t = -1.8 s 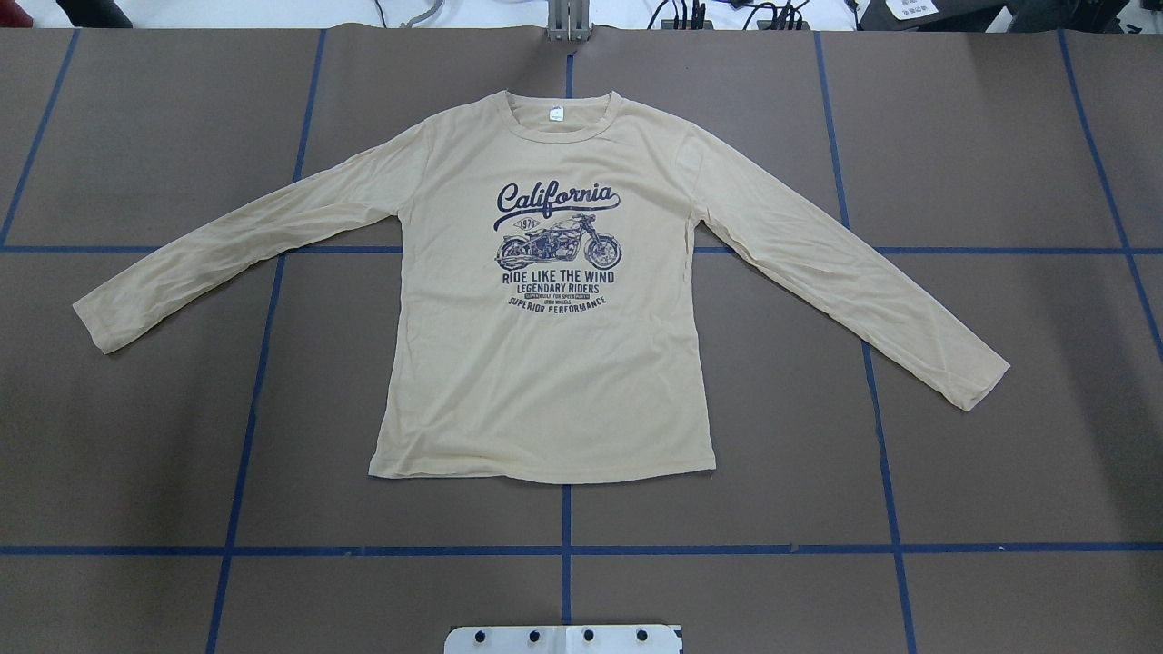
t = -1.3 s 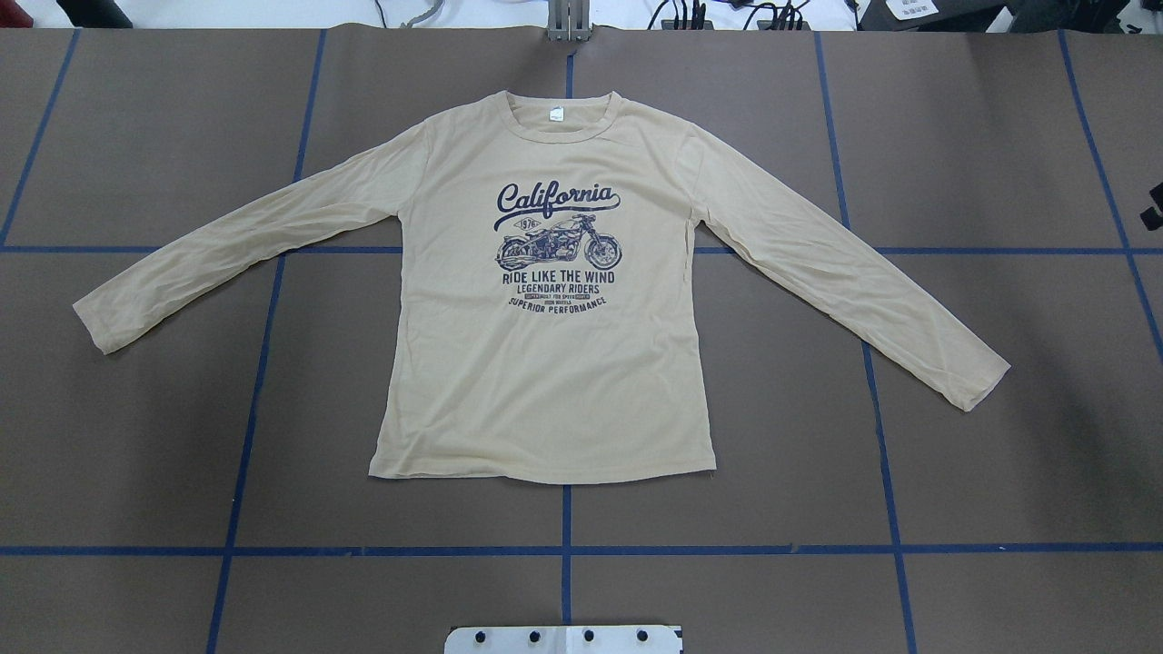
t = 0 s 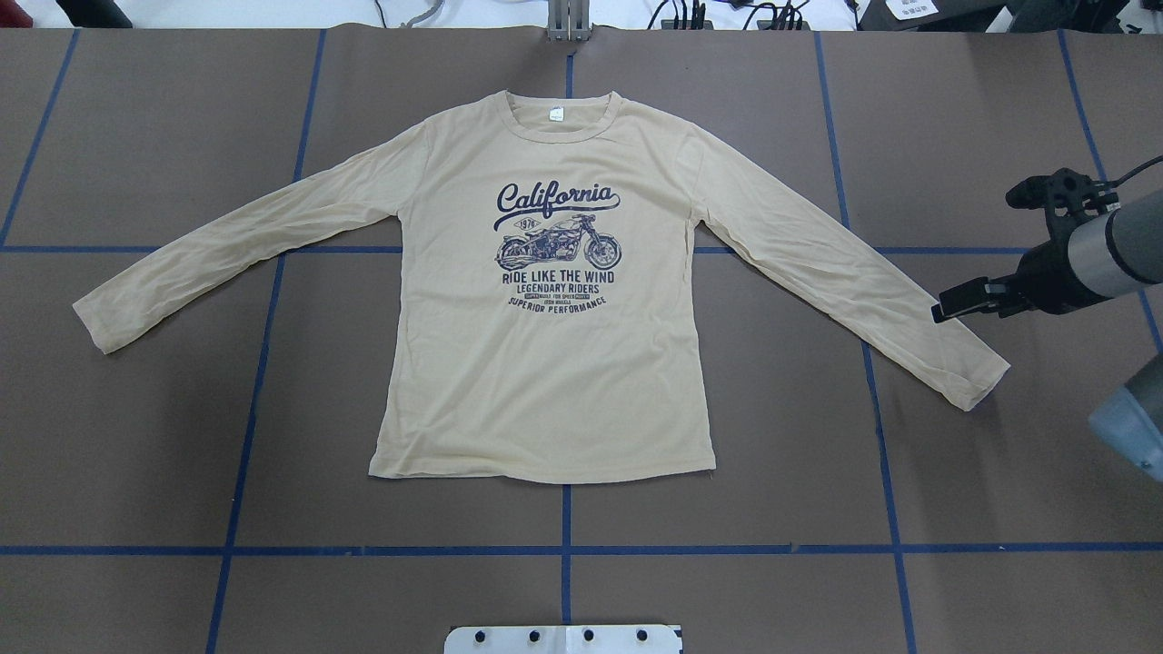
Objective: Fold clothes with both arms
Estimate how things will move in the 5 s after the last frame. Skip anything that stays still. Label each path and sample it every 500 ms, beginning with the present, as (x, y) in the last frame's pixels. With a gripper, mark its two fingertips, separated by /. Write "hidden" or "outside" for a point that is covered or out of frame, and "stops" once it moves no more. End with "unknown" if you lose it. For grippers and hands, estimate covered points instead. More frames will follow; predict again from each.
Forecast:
cream long-sleeve shirt: (551, 283) (551, 283) (551, 283) (551, 283) (551, 283) (551, 283) (551, 283) (548, 282) (541, 279) (532, 277) (524, 276)
robot's right gripper: (938, 313)/(998, 308) (944, 348)/(1006, 344) (952, 362)/(1014, 358) (948, 380)/(1010, 375) (953, 385)/(1015, 382) (958, 387)/(1003, 384) (961, 381)/(974, 381) (950, 347)/(951, 347) (858, 262)/(860, 262) (744, 180)/(745, 180) (603, 84)/(605, 84)

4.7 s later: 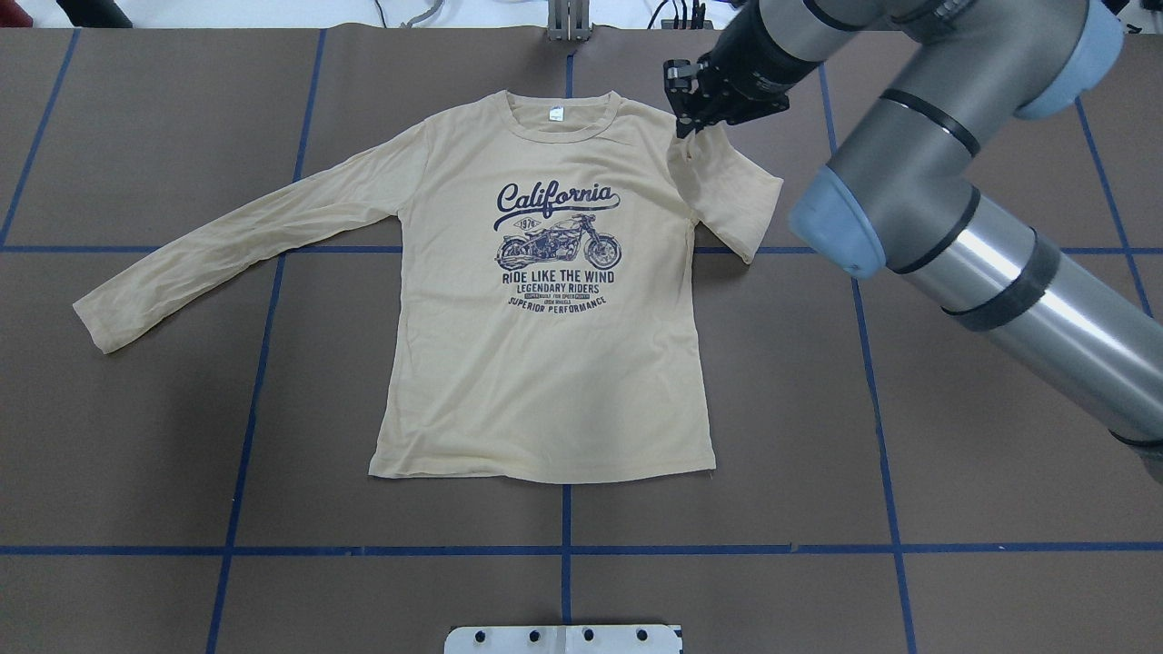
robot's left gripper: outside outside outside outside outside outside outside/(20, 158) (26, 212)/(93, 215) (44, 284)/(111, 284) (45, 301)/(111, 301) (60, 312)/(124, 314)
robot's right gripper: (679, 131)/(681, 132) (547, 76)/(549, 76) (518, 114)/(519, 114) (487, 146)/(488, 146) (448, 150)/(470, 149) (411, 147)/(482, 144) (455, 143)/(528, 143) (607, 170)/(679, 171) (745, 202)/(820, 192) (787, 210)/(862, 199) (788, 209)/(863, 199)

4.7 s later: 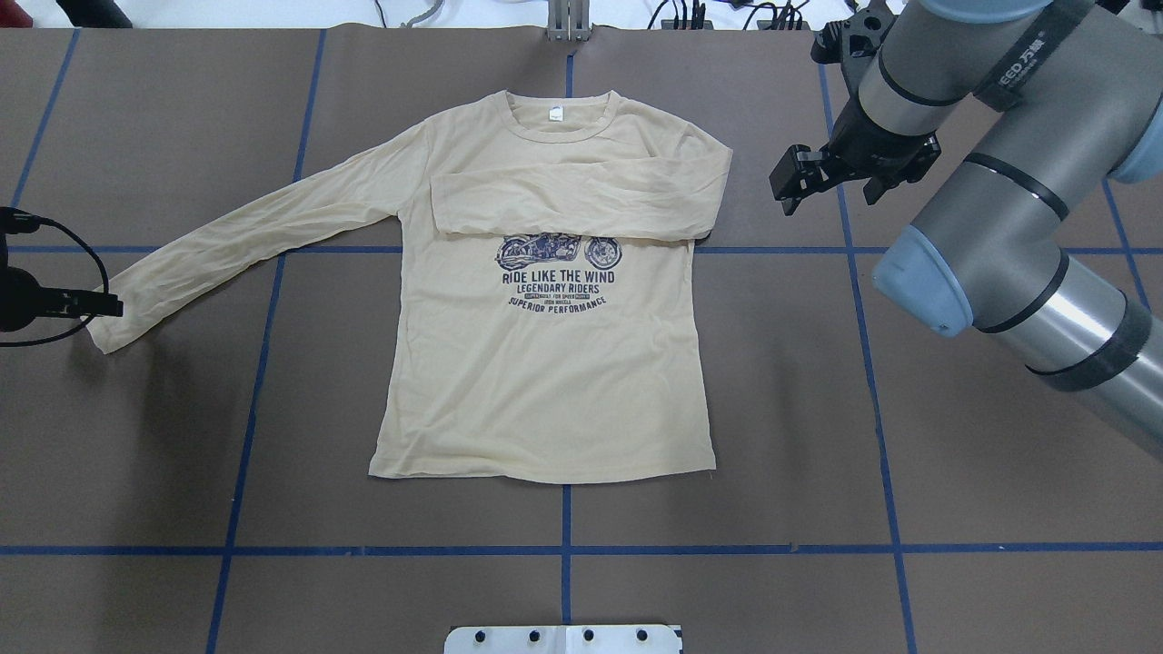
cream long-sleeve shirt: (518, 280) (518, 280) (518, 280) (518, 280) (518, 280) (521, 279) (527, 278) (536, 278) (546, 280) stops
robot's left gripper: (54, 308)/(119, 309) (66, 314)/(126, 316) (78, 317)/(127, 319) (93, 318)/(118, 319) (106, 317)/(112, 317) (129, 312)/(130, 312) (205, 204)/(207, 204) (287, 109)/(288, 108) (441, 39)/(442, 39) (566, 82)/(568, 81) (585, 108)/(586, 107)
robot's right gripper: (787, 209)/(862, 199) (788, 208)/(863, 198) (786, 207)/(862, 197) (785, 206)/(861, 196) (786, 207)/(861, 197) (791, 207)/(866, 197) (845, 214)/(922, 207) (909, 217)/(987, 206) (945, 215)/(1023, 202) stops

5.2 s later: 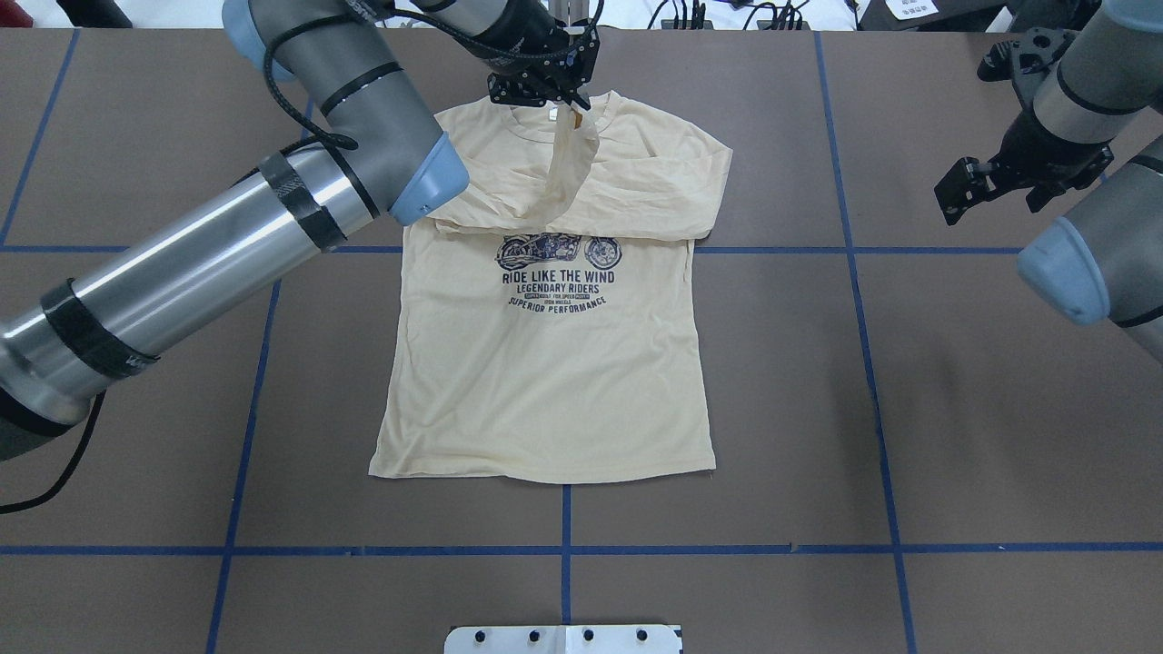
robot's left gripper: (595, 120)/(596, 119) (657, 202)/(659, 202) (664, 234)/(698, 225) (613, 220)/(677, 201) (504, 229)/(570, 211) (403, 269)/(469, 254) (341, 299)/(406, 285) (336, 307)/(402, 293) stops
robot's right gripper: (948, 220)/(1024, 208) (944, 221)/(1020, 209) (940, 218)/(1016, 207) (919, 221)/(992, 214) (827, 238)/(896, 246) (738, 305)/(805, 321) (671, 396)/(739, 408) (659, 437)/(727, 446) (664, 442)/(732, 451) (668, 441)/(733, 450) (675, 441)/(727, 449)

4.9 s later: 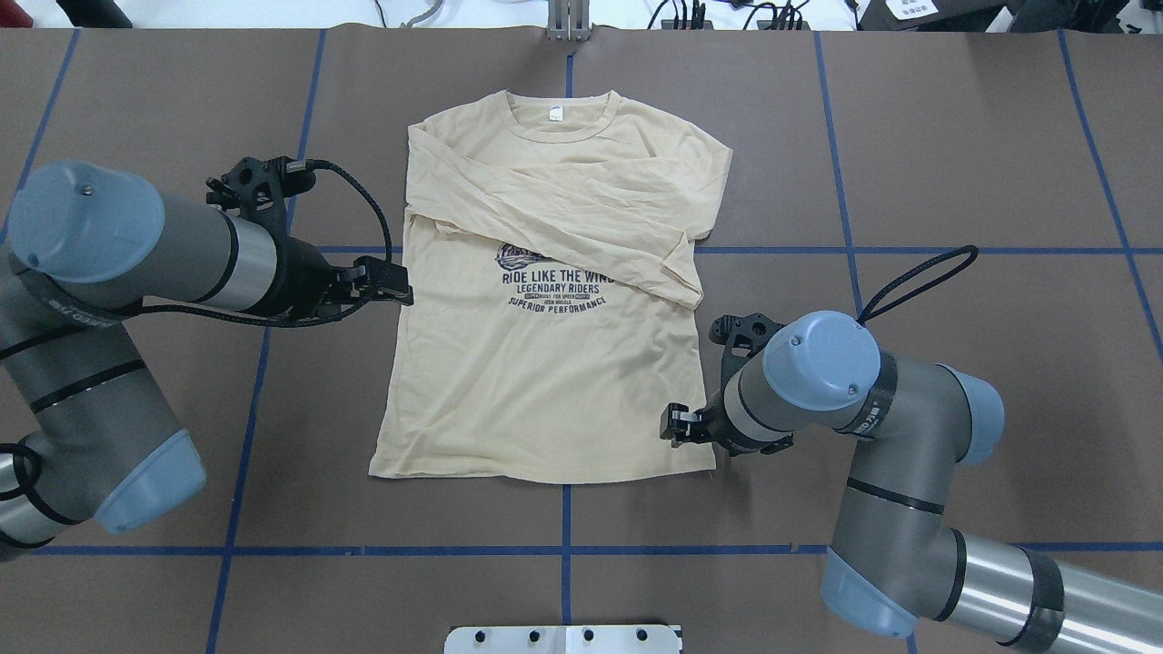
robot's left gripper: (343, 310)/(409, 296) (344, 309)/(410, 295) (344, 309)/(410, 295) (344, 309)/(410, 295) (344, 311)/(410, 297) (360, 352)/(428, 341) (369, 407)/(438, 402) (368, 430)/(433, 426) (363, 445)/(426, 442) (367, 455)/(424, 454) (372, 456)/(419, 456)
robot's right gripper: (673, 441)/(729, 449) (681, 443)/(722, 449) (685, 446)/(718, 451) (694, 450)/(709, 452) (700, 454)/(701, 454) (699, 444)/(699, 444) (697, 435)/(698, 435) (696, 432)/(696, 432) stops

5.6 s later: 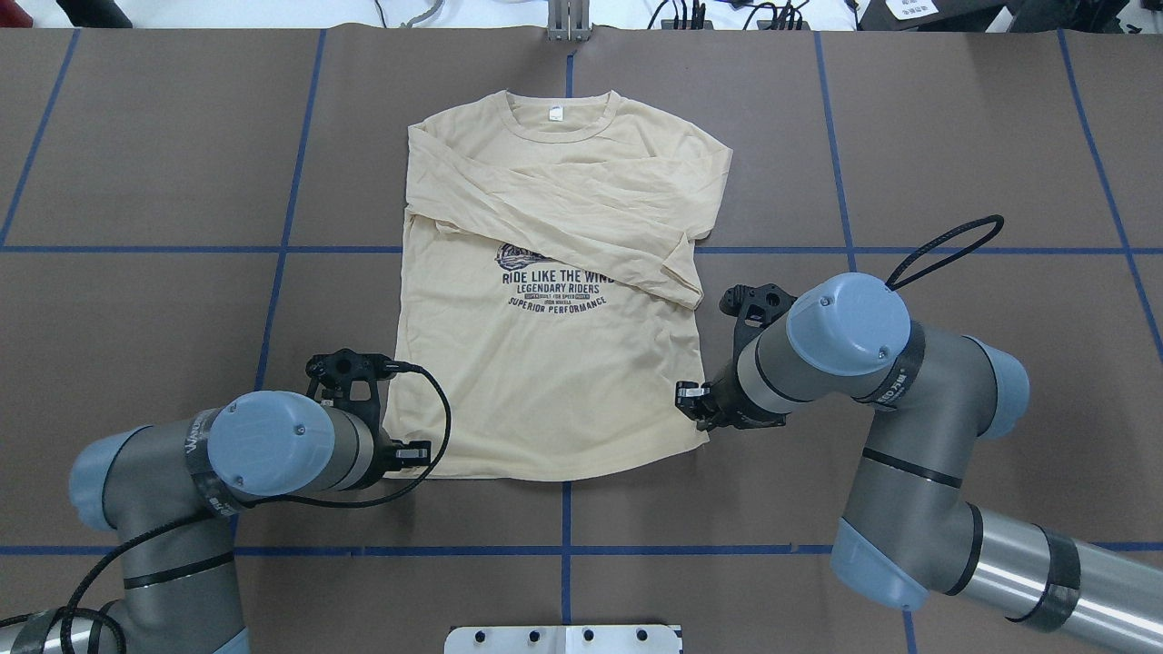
cream long-sleeve shirt: (552, 289) (552, 288) (552, 287) (552, 286) (553, 287) (554, 308) (555, 328) (561, 348) (568, 369) (570, 325) (571, 287)
robot's left gripper: (375, 456)/(415, 456) (368, 456)/(407, 456) (371, 457)/(401, 457) (378, 457)/(396, 457) (377, 459)/(378, 459) (377, 464)/(378, 464) (383, 489)/(384, 489) (386, 554)/(387, 554) (391, 527)/(393, 527) (377, 409)/(378, 409) (375, 320)/(377, 320)
robot's right gripper: (701, 423)/(701, 423) (702, 421)/(702, 421) (703, 420)/(703, 420) (704, 419)/(705, 419) (707, 416)/(707, 416) (709, 417)/(709, 417) (741, 448)/(741, 448) (765, 521)/(766, 521) (759, 497)/(760, 497) (742, 392)/(742, 392) (745, 297)/(745, 297)

